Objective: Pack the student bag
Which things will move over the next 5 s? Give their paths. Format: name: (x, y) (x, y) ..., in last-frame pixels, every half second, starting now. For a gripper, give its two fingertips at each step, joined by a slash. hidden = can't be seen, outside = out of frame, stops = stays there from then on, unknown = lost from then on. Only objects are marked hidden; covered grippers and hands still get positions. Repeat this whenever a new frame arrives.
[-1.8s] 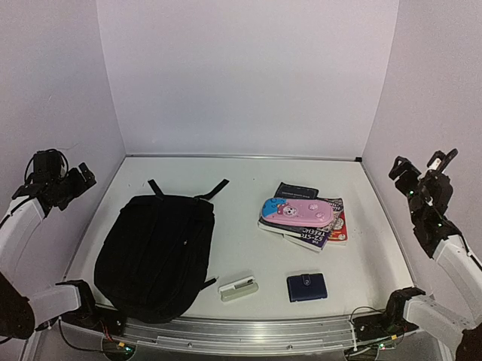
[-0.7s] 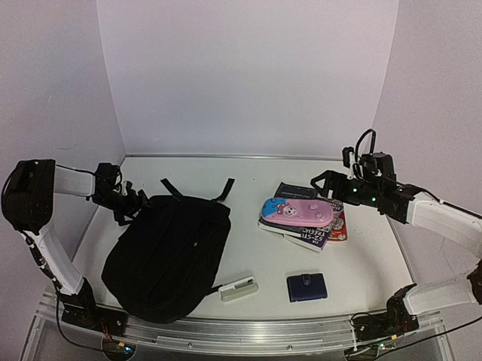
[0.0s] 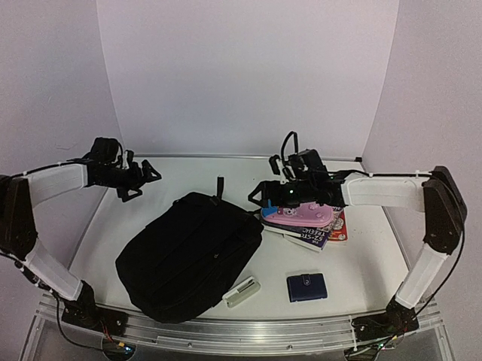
black backpack: (188, 256) (190, 255) (190, 252) (178, 219) (178, 226) (179, 226) (183, 225) (201, 221) (202, 217) (203, 214) (203, 212)
left gripper: (160, 178)/(142, 193) (145, 212)/(133, 225) (132, 240)/(126, 251) (142, 183)/(132, 191) (143, 162)/(125, 178) (135, 196)/(124, 214) (133, 223)/(128, 234) (152, 219)/(148, 228) (150, 208)/(144, 220) (148, 197)/(138, 213) (149, 191)/(138, 211)
right gripper: (263, 206)/(249, 198) (252, 210)/(242, 202) (242, 215)/(236, 207) (238, 224)/(233, 215) (221, 236)/(217, 214) (214, 241)/(209, 222) (204, 245)/(200, 231) (202, 242)/(199, 234) (195, 248)/(191, 237) (189, 254)/(183, 240) (186, 254)/(181, 236)

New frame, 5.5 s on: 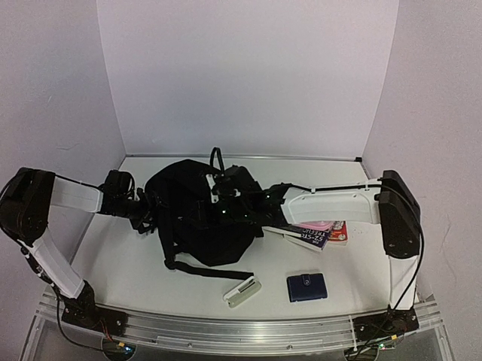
navy blue wallet: (307, 287) (307, 287) (307, 287) (307, 287) (307, 287) (307, 287) (307, 287) (307, 287) (307, 287) (306, 287) (289, 282)
left gripper: (164, 209)/(156, 227) (166, 213)/(160, 223) (168, 215)/(164, 220) (170, 215)/(165, 220) (168, 217)/(164, 221) (166, 217)/(163, 221) (166, 216)/(162, 220) (161, 207)/(151, 219) (157, 203)/(143, 218) stops
right gripper: (202, 226)/(199, 205) (198, 234)/(192, 216) (191, 236)/(186, 224) (184, 232)/(181, 226) (194, 241)/(190, 236) (216, 256)/(212, 251) (228, 263)/(223, 254) (235, 258)/(229, 242) (276, 273)/(272, 257) (301, 288)/(300, 273) (294, 286)/(293, 274)

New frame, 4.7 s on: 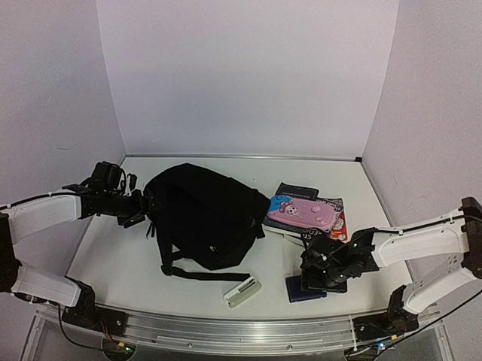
navy blue wallet: (306, 287) (278, 279) (271, 269) (260, 250) (235, 239) (221, 240) (218, 241) (199, 222) (163, 201) (159, 199) (157, 199)
pale green and white stapler: (242, 292) (236, 293) (231, 294) stops
left gripper: (159, 205)/(145, 220) (159, 205)/(146, 220) (168, 204)/(153, 217) (198, 209)/(190, 216) (215, 219)/(211, 223) (215, 227)/(211, 231) (215, 233)/(211, 237) (197, 215)/(193, 220) (162, 197)/(159, 200) (157, 195)/(155, 198) (156, 195)/(153, 198)
right gripper: (304, 291)/(302, 276) (287, 282)/(286, 273) (284, 270)/(283, 264) (274, 245)/(273, 241) (249, 232)/(248, 228) (235, 230)/(234, 227) (236, 231)/(233, 225) (239, 225)/(227, 215) (213, 226)/(207, 206) (205, 245)/(195, 228) (204, 245)/(196, 233)

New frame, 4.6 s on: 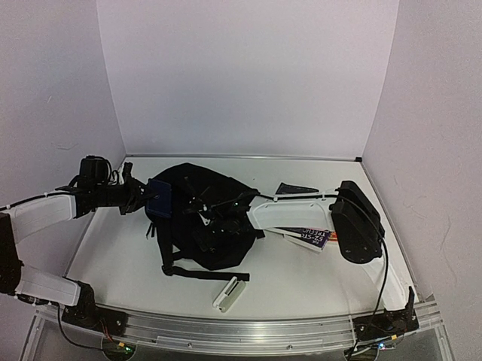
black backpack: (204, 214) (207, 209) (211, 205) (211, 203) (209, 205) (204, 210) (200, 215) stops
navy blue wallet: (158, 199) (157, 199) (156, 199) (155, 203) (152, 203) (150, 205) (149, 210) (151, 212) stops
left gripper: (157, 195)/(154, 198) (156, 195)/(153, 198) (154, 195)/(152, 198) (153, 200)/(151, 203) (151, 200)/(148, 203) (149, 202)/(146, 205) (148, 207)/(146, 210) (149, 208)/(147, 211) stops
right gripper: (203, 249)/(193, 232) (204, 244)/(197, 234) (205, 239)/(202, 235) (216, 231)/(213, 227) (220, 243)/(217, 238) (214, 255)/(211, 251) (199, 257)/(194, 250) (194, 251)/(187, 239) (195, 247)/(189, 236) (199, 244)/(195, 238) (195, 245)/(188, 232)

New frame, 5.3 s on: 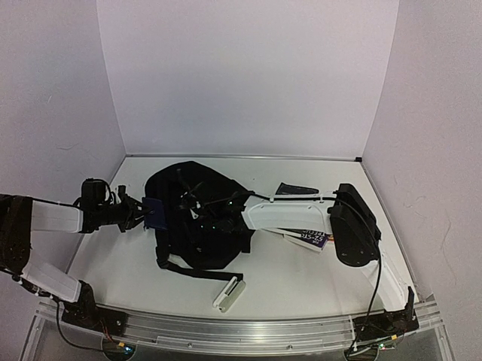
navy blue wallet: (154, 214) (154, 214) (154, 214) (154, 214) (154, 212) (167, 219) (178, 223) (182, 223) (187, 223) (184, 226) (183, 229)
left gripper: (153, 210)/(151, 213) (153, 211)/(151, 214) (153, 211)/(151, 214) (153, 211)/(151, 214) (152, 209)/(150, 212) (166, 215)/(164, 218) (176, 219)/(174, 222) (181, 218)/(179, 221) (186, 216)/(184, 220) (183, 219)/(181, 222) (180, 219)/(175, 226)
right gripper: (194, 241)/(186, 226) (195, 237)/(187, 222) (193, 246)/(186, 231) (196, 243)/(191, 234) (199, 241)/(196, 236) (200, 229)/(197, 225) (201, 223)/(198, 219) (201, 224)/(198, 220) (202, 225)/(199, 221) stops

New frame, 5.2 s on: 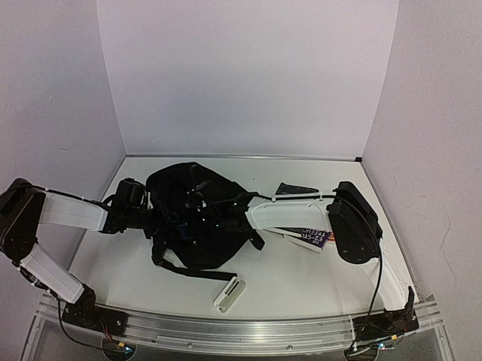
left gripper: (181, 218)/(173, 228) (187, 219)/(183, 225) (188, 218)/(183, 225) (187, 216)/(180, 225) (196, 225)/(186, 235) (212, 241)/(198, 250) (216, 246)/(202, 257) (211, 244)/(199, 257) (206, 241)/(197, 255) (201, 236)/(193, 251) (190, 226)/(184, 242)
right gripper: (200, 228)/(197, 223) (200, 228)/(197, 223) (205, 228)/(202, 219) (214, 228)/(211, 213) (225, 232)/(222, 215) (240, 237)/(234, 222) (246, 240)/(240, 225) (246, 240)/(240, 226) (245, 241)/(239, 228) (240, 243)/(237, 234) (238, 244)/(235, 237)

